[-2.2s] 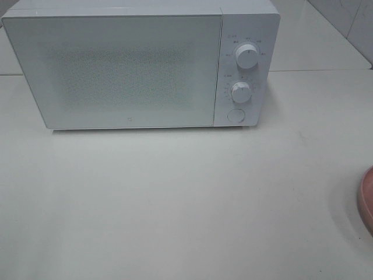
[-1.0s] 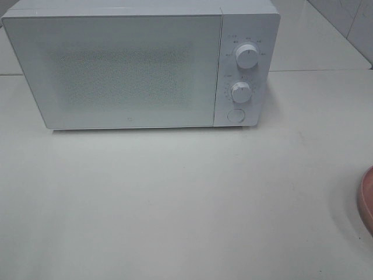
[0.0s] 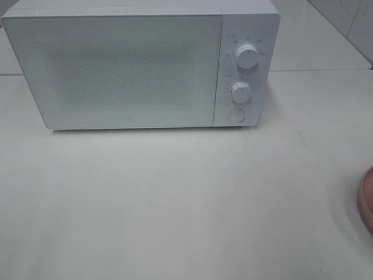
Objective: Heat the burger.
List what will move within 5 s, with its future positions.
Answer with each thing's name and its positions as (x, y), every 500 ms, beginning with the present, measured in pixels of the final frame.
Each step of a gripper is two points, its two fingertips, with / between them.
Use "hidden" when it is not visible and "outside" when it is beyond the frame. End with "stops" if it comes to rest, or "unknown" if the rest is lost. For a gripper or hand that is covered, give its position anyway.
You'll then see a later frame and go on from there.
black robot gripper: outside outside (337, 75)/(342, 72) (329, 85)/(335, 83) (326, 99)/(331, 98) (302, 120)/(307, 118) (273, 120)/(278, 119) (270, 121)/(275, 119) (277, 124)/(281, 122) (274, 129)/(276, 132) (262, 135)/(263, 138)

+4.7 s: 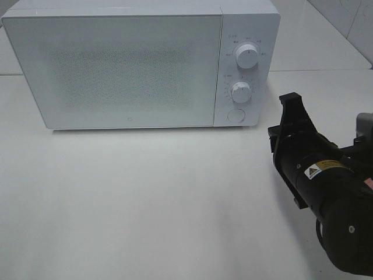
white microwave door: (121, 73) (121, 73) (121, 73) (121, 73) (121, 73) (121, 73) (121, 73) (121, 73) (121, 73) (110, 93) (81, 120)
black robot gripper: (271, 129)/(273, 133) (255, 138)/(257, 142) (250, 129)/(251, 133) (239, 123)/(240, 126) (236, 119)/(237, 123) (235, 116)/(236, 119) (233, 113)/(234, 116) stops

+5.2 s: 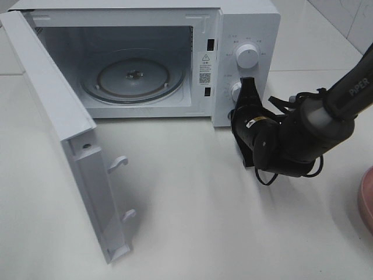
white microwave door: (66, 129) (40, 140) stops
black robot gripper: (233, 112)/(234, 116) (237, 120)/(238, 123) (246, 131)/(248, 133) (260, 167)/(270, 166) (279, 208)/(303, 205) (302, 199)/(331, 198) (335, 187)/(361, 184) (351, 187)/(372, 184) (344, 200)/(372, 196) (341, 213)/(372, 209) (344, 220)/(371, 216)

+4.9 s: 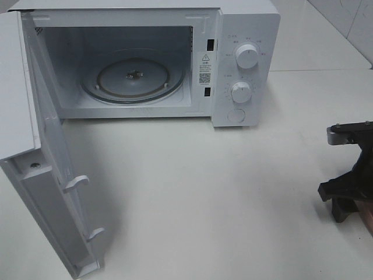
pink plate: (372, 204) (372, 203) hidden hidden hidden hidden hidden hidden hidden (352, 182) (333, 176)
burger: hidden hidden hidden hidden hidden hidden hidden hidden hidden (369, 162) (348, 153)
black robot gripper: (339, 220)/(370, 216) (363, 218)/(372, 215) (369, 221)/(372, 218) (370, 222)/(372, 219) (372, 210)/(372, 207) (372, 199)/(372, 196) (372, 199)/(372, 196) (367, 206)/(367, 202) (359, 214)/(360, 209) (347, 220)/(349, 213) (336, 217)/(337, 210)

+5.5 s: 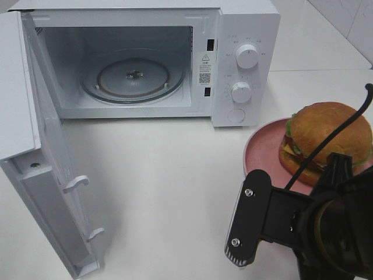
pink plate: (315, 170) (280, 167) (238, 166) (214, 171) (214, 168) (205, 147) (204, 143) (196, 129) (184, 122) (165, 118) (156, 108)
burger: (326, 145) (281, 138) (233, 134) (202, 137) (201, 136) (195, 115) (194, 112) (189, 98) (179, 91) (163, 88) (157, 82)
black robot gripper: (324, 214)/(325, 207) (300, 210)/(300, 203) (272, 208)/(272, 201) (258, 206)/(258, 199) (259, 198)/(259, 191) (253, 172)/(253, 165) (250, 165)/(249, 158) (239, 150)/(238, 143) (223, 142)/(222, 136) (195, 138)/(195, 132) (182, 128)/(181, 122)

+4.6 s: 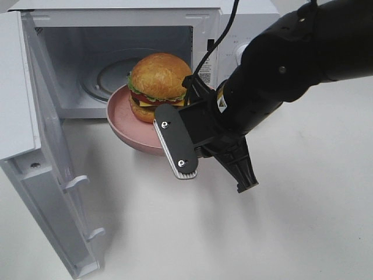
pink plate: (163, 117) (155, 109) (147, 108) (138, 98) (136, 91) (132, 83) (128, 75) (126, 71) (128, 75) stops
burger: (161, 87) (156, 82) (149, 82) (139, 73) (135, 67) (131, 61) (127, 55) (125, 53) (128, 56) stops
black robot gripper: (192, 137)/(191, 131) (180, 128)/(180, 122) (168, 127)/(167, 121) (154, 117)/(153, 111) (147, 110)/(147, 104) (141, 102)/(141, 96) (135, 94)/(135, 89) (131, 90)/(131, 84) (132, 92)/(132, 85) (132, 102)/(131, 83) (136, 111)/(135, 85)

